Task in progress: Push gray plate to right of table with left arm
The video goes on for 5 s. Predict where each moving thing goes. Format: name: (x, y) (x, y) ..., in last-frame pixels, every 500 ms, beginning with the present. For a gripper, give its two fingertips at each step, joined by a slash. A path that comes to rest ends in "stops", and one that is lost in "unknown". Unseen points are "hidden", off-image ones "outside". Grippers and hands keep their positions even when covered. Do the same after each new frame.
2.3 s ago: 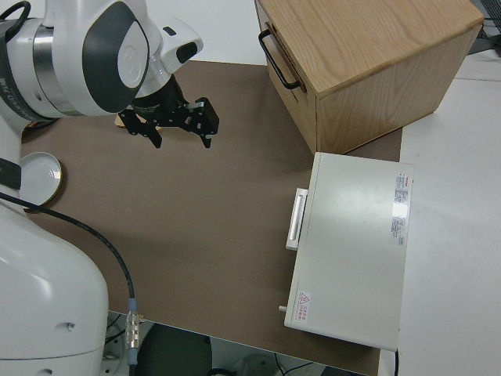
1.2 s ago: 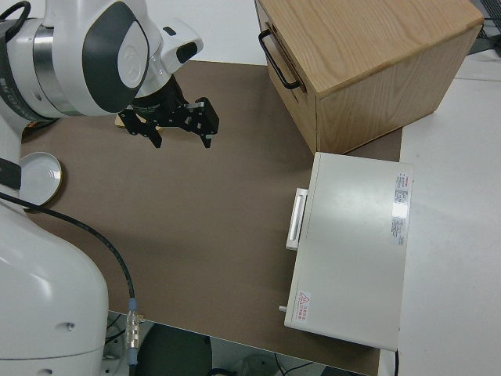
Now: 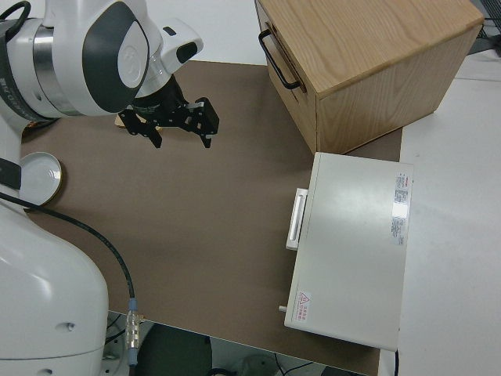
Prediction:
gray plate: (33, 181) (33, 181) (33, 181) (33, 181) (33, 181) (33, 181) (33, 181) (32, 181) (32, 181) (38, 181) (46, 182)
left gripper: outside outside outside outside outside outside (13, 179)/(3, 186) (13, 179)/(6, 185) (13, 180)/(10, 184) (19, 180)/(17, 183) (27, 181)/(25, 183)

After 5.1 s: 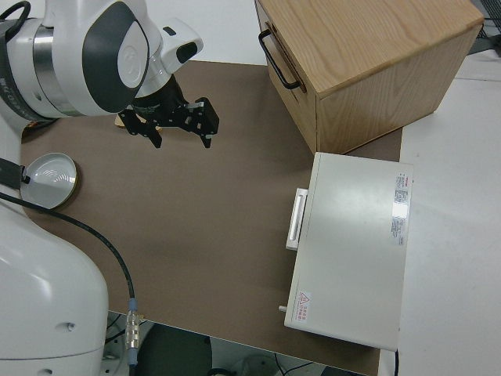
gray plate: (48, 182) (77, 191) (103, 197) (124, 197) (146, 197) (157, 197) (162, 197) (167, 197) stops
left gripper: (29, 181)/(27, 183) (56, 192)/(54, 195) (81, 200)/(79, 202) (101, 202)/(99, 204) (122, 204)/(119, 207) (135, 206)/(127, 209) (143, 206)/(126, 212) (151, 207)/(125, 214) (129, 199)/(101, 205) (105, 191)/(75, 195) (85, 184)/(53, 186)

